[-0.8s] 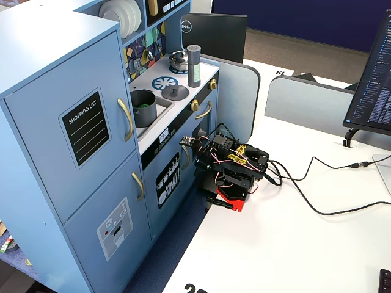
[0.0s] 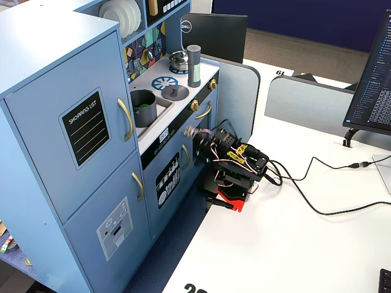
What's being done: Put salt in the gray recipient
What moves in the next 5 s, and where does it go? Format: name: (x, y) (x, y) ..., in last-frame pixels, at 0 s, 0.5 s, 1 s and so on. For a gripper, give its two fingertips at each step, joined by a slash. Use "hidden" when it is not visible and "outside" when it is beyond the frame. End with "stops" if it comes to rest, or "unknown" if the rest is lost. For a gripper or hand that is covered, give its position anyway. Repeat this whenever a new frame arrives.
gray salt shaker: (194, 66) (194, 66) (194, 66) (194, 66) (193, 64) (188, 61) (169, 65) (149, 82) (144, 89) (142, 87) (140, 84)
black robot gripper: (194, 164)/(197, 165) (190, 111)/(198, 112) (184, 74)/(199, 74) (180, 68)/(198, 67) (182, 63)/(197, 63) (178, 54)/(192, 58) (162, 54)/(170, 65) (143, 70)/(143, 87) (137, 76)/(136, 95) (133, 72)/(134, 92) (130, 68)/(131, 89)

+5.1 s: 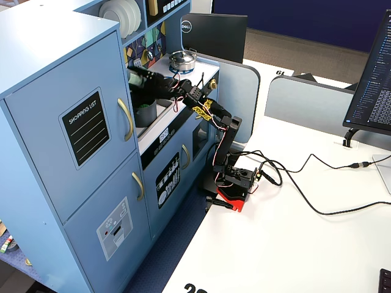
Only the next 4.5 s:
gray salt shaker: (139, 84) (160, 76) (180, 68) (196, 62) (195, 64) stops
black robot gripper: (129, 67)/(131, 89) (149, 63)/(155, 77) (169, 60)/(180, 66) (186, 57)/(199, 58) (185, 60)/(199, 61) (180, 63)/(199, 63) (190, 77)/(200, 76) (193, 105)/(200, 105) (194, 137)/(199, 138) (195, 168)/(198, 170)

